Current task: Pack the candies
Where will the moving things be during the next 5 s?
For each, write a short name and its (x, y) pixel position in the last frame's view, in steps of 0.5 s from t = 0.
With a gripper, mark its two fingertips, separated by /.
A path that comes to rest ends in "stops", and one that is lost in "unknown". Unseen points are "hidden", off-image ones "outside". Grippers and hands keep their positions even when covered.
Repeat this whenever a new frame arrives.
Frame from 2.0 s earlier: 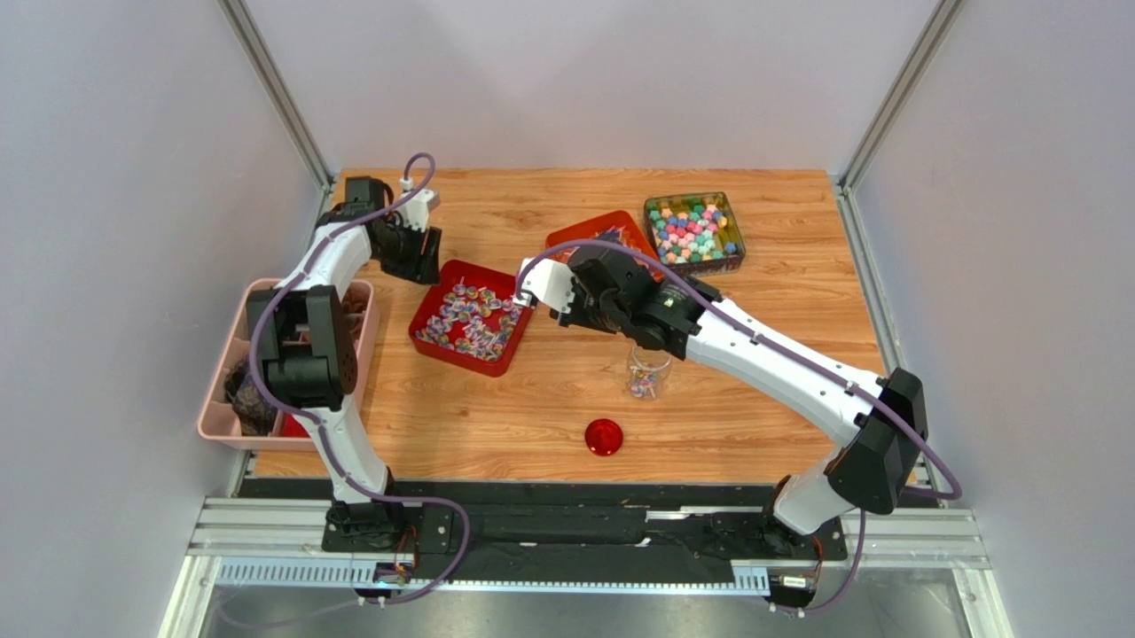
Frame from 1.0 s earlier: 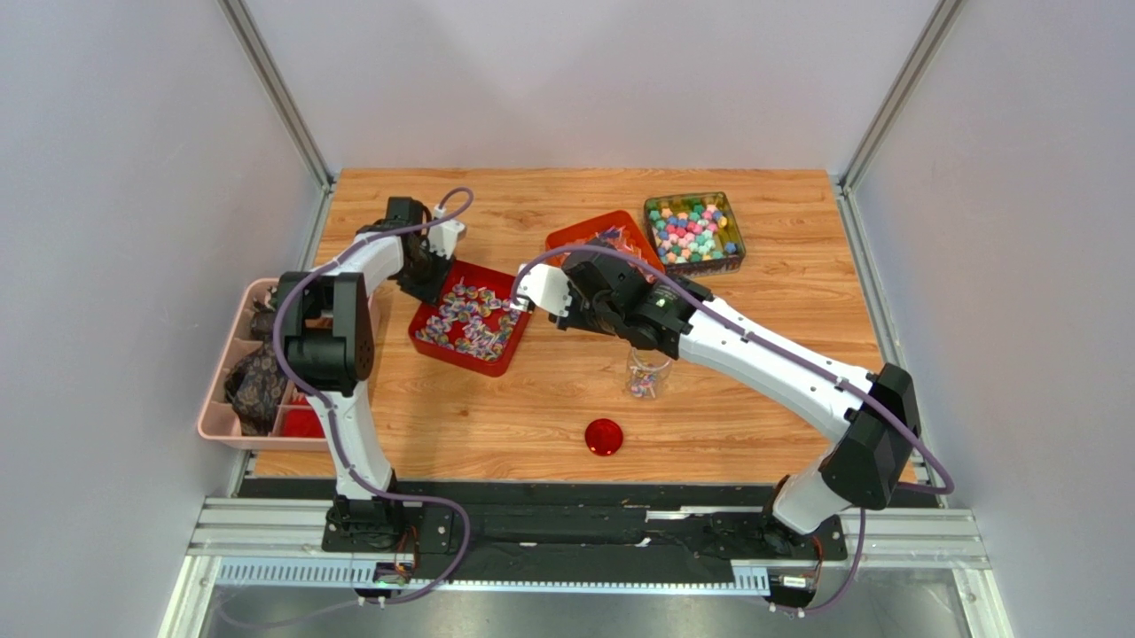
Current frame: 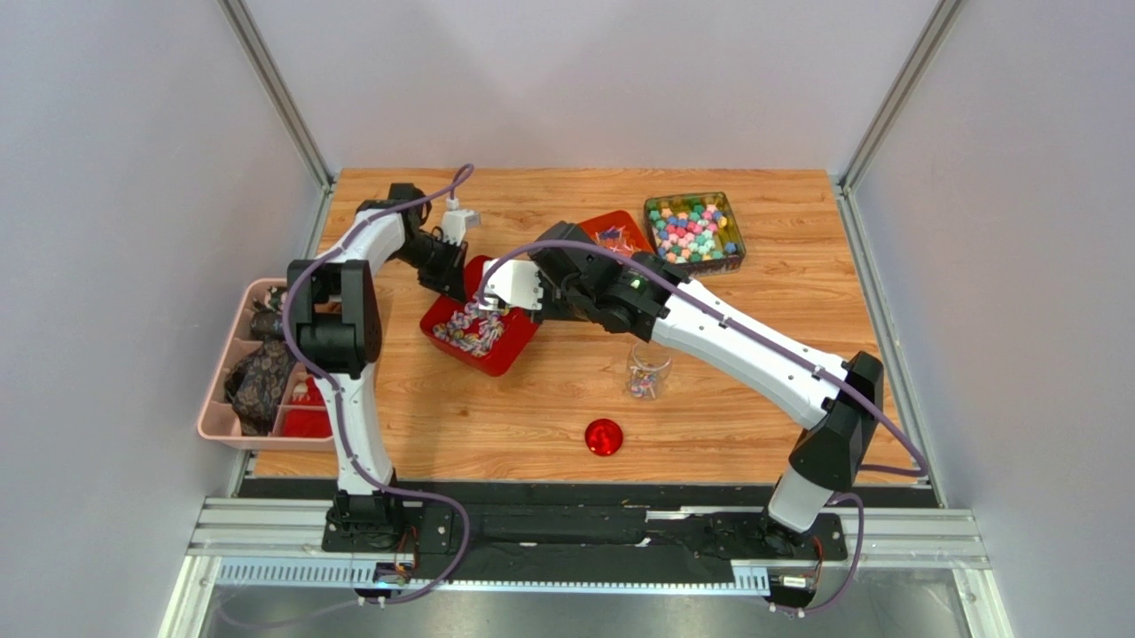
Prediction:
purple scoop: hidden (537, 296) (539, 296) hidden hidden (534, 312) (527, 317) (517, 327) (518, 335) stops
robot's left gripper: (466, 302)/(466, 302) (480, 315)/(480, 315) (474, 318)/(474, 318) (453, 300)/(453, 300) (455, 297)/(455, 297) (457, 291)/(457, 291) (457, 294)/(457, 294) (448, 292)/(448, 292) (449, 300)/(449, 300) stops
robot's right gripper: (568, 296)/(570, 282) (562, 299)/(564, 284) (567, 294)/(569, 279) (575, 292)/(575, 278) (566, 296)/(564, 284) (565, 302)/(559, 291) (556, 325)/(549, 315) (536, 338)/(532, 326) (546, 345)/(543, 333) (537, 347)/(533, 336) (534, 347)/(532, 336)

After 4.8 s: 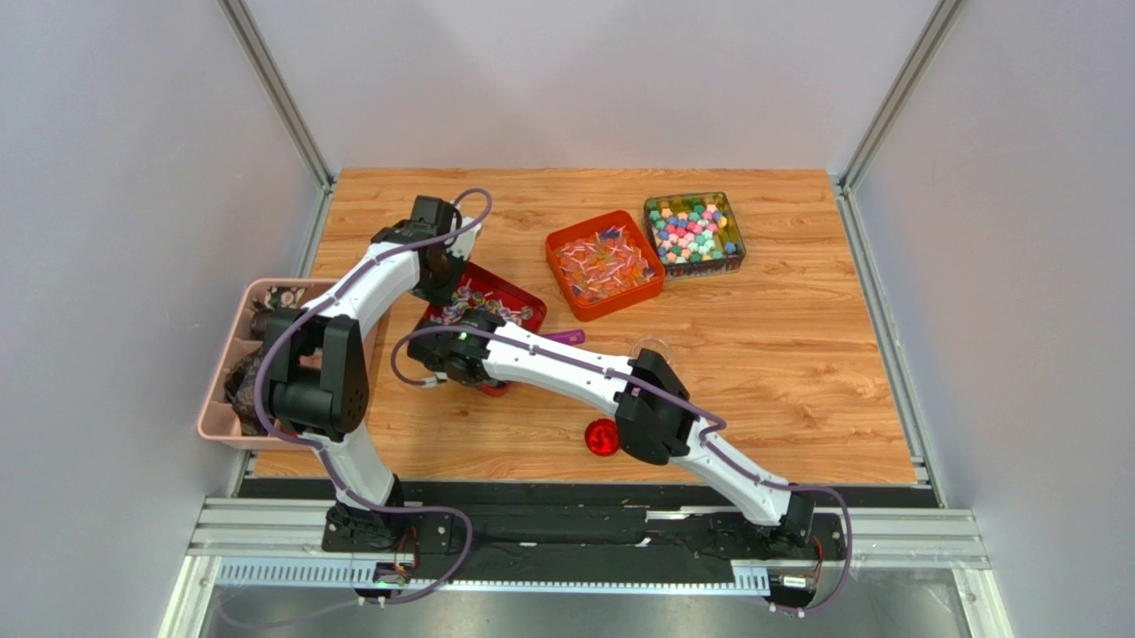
purple scoop: (520, 342) (516, 341) (514, 337) hidden (505, 331) (508, 327) (516, 319) (525, 314) (530, 315) (539, 308) (556, 282)
robot's right gripper: (534, 349)/(532, 338) (528, 350)/(526, 338) (520, 349)/(519, 337) (508, 351)/(510, 339) (512, 350)/(516, 339) (512, 341)/(516, 331) (516, 332)/(522, 321) (525, 327)/(530, 316) (535, 330)/(539, 320) (538, 326)/(543, 316) (561, 297)/(567, 286)

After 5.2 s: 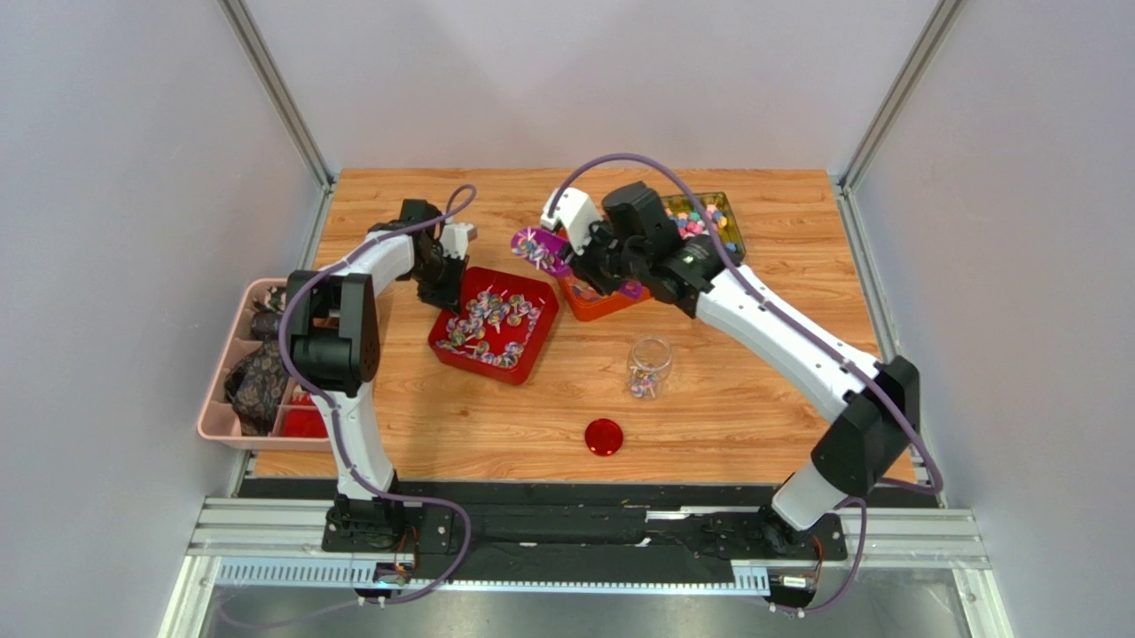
purple scoop: (567, 264) (611, 255) (650, 295) (683, 331) (704, 352) (720, 363) (722, 362) (722, 358) (719, 357) (716, 351) (715, 347)
robot's right gripper: (578, 273)/(585, 262) (627, 258)/(634, 247) (663, 306)/(669, 294) (696, 348)/(702, 336) (717, 365)/(723, 353) (731, 375)/(736, 363) (733, 371)/(738, 359) (731, 368)/(735, 355) (731, 367)/(735, 354) (727, 365)/(730, 353) (726, 354)/(729, 341)

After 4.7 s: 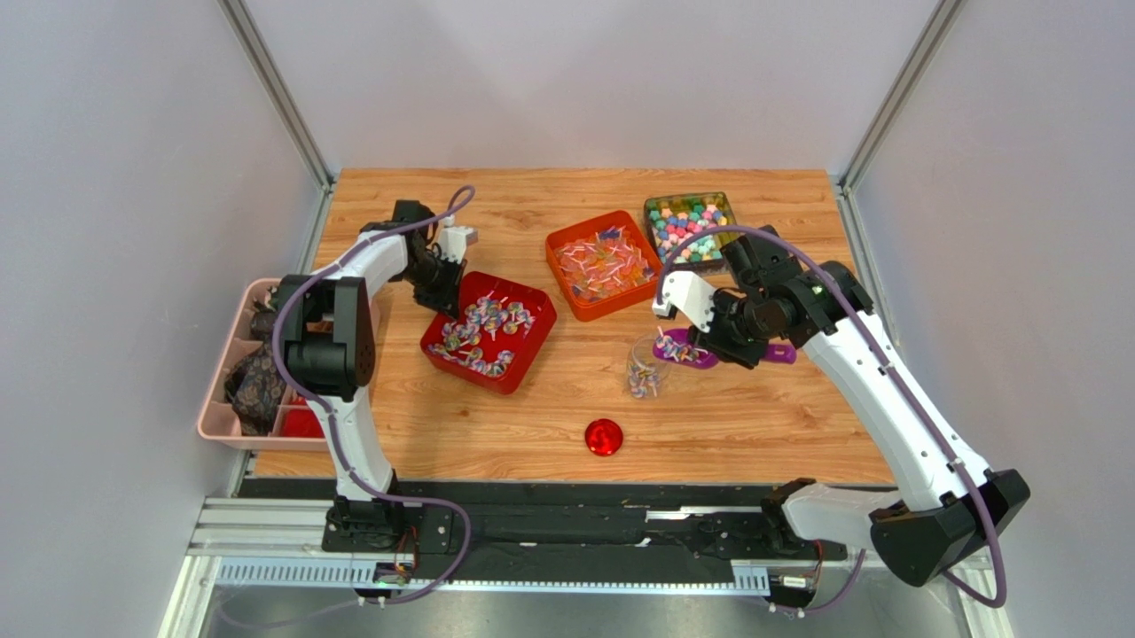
purple scoop: (715, 349) (715, 346) (715, 345) (713, 344) (706, 347) (699, 347) hidden hidden hidden hidden (670, 312)
robot's left gripper: (458, 318)/(458, 318) (458, 318)/(458, 318) (458, 318)/(458, 318) (458, 318)/(458, 318) (458, 318)/(458, 318) (458, 318)/(458, 318) (458, 318)/(458, 318) (458, 318)/(458, 318) (458, 318)/(458, 318) (447, 316)/(447, 316) (434, 315)/(434, 315)
robot's right gripper: (724, 358)/(727, 345) (725, 354)/(728, 341) (726, 353)/(729, 340) (727, 352)/(729, 338) (723, 353)/(724, 340) (724, 350)/(724, 336) (719, 349)/(719, 335) (724, 346)/(723, 332) (724, 340)/(724, 326) (712, 310)/(715, 295) (691, 313)/(692, 298)

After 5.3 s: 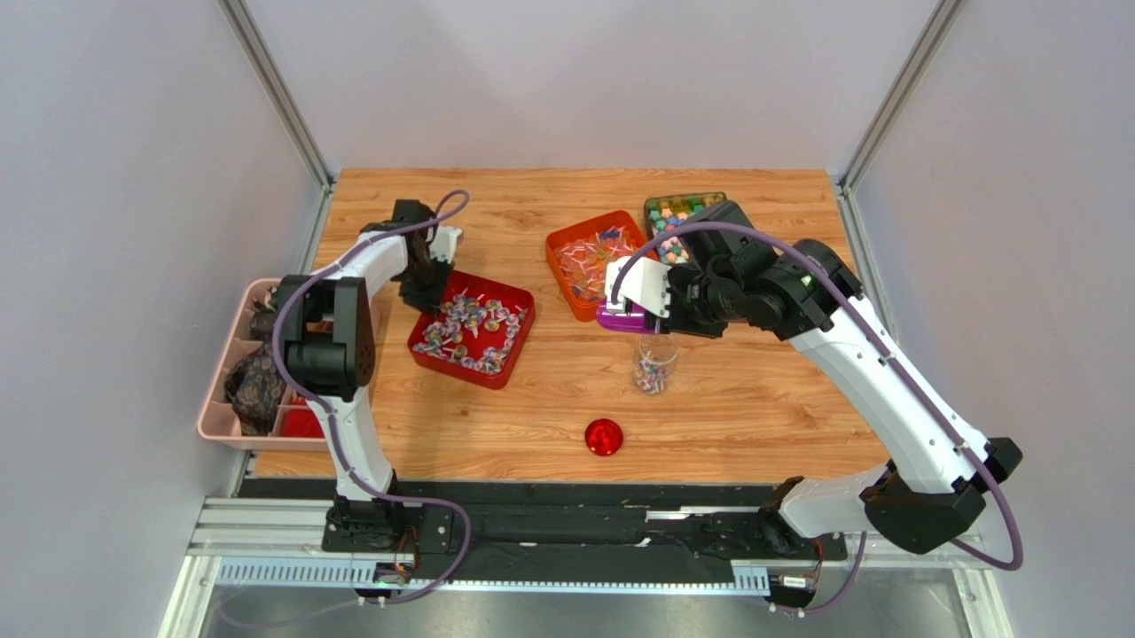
purple scoop: (658, 315) (629, 308) (590, 286) (577, 284) (571, 286) (567, 288) stops
robot's left gripper: (432, 314)/(438, 316) (426, 285)/(452, 293) (498, 261)/(505, 266) (520, 272)/(524, 275) (524, 275)/(527, 277) (537, 266)/(536, 268) stops
robot's right gripper: (679, 321)/(680, 307) (647, 316)/(649, 302) (600, 296)/(605, 283) (588, 301)/(593, 288) (581, 307)/(586, 294) (579, 303)/(584, 291) (584, 304)/(589, 292) (581, 303)/(593, 273) (584, 315)/(594, 284) (582, 305)/(590, 284) (581, 306)/(586, 293)

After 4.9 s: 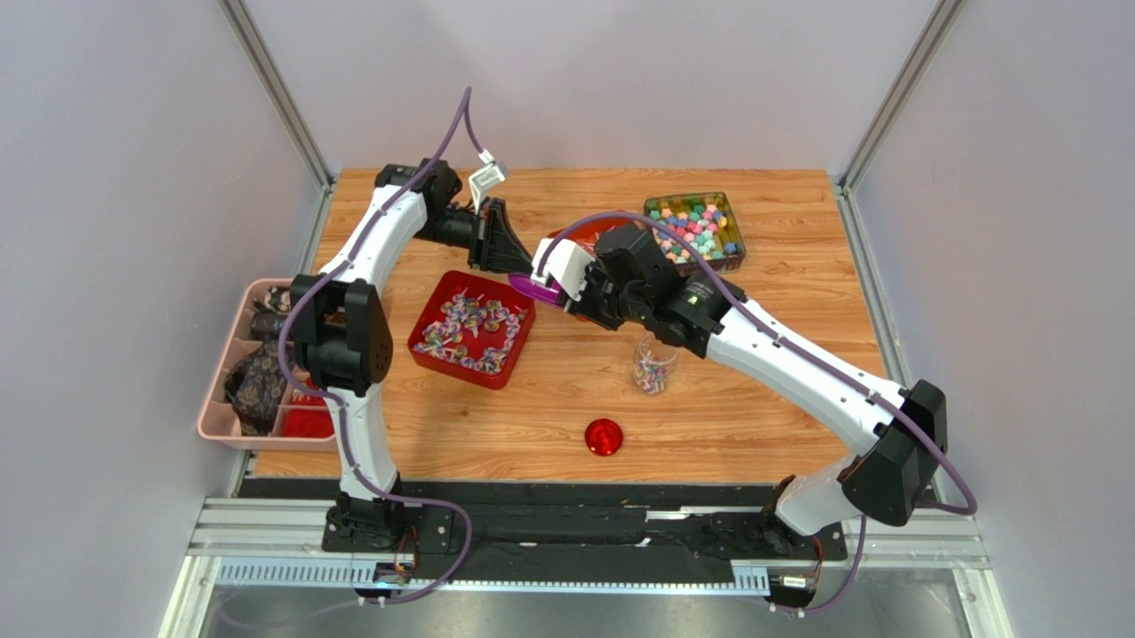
robot's left gripper: (540, 272)/(540, 272) (538, 265)/(535, 273) (466, 253)/(475, 265) (435, 282)/(463, 297) (420, 287)/(447, 301) (421, 303)/(438, 312) (429, 312)/(429, 312) (435, 310)/(435, 310) (471, 319)/(471, 319) (482, 316)/(482, 316) (455, 295)/(455, 295)

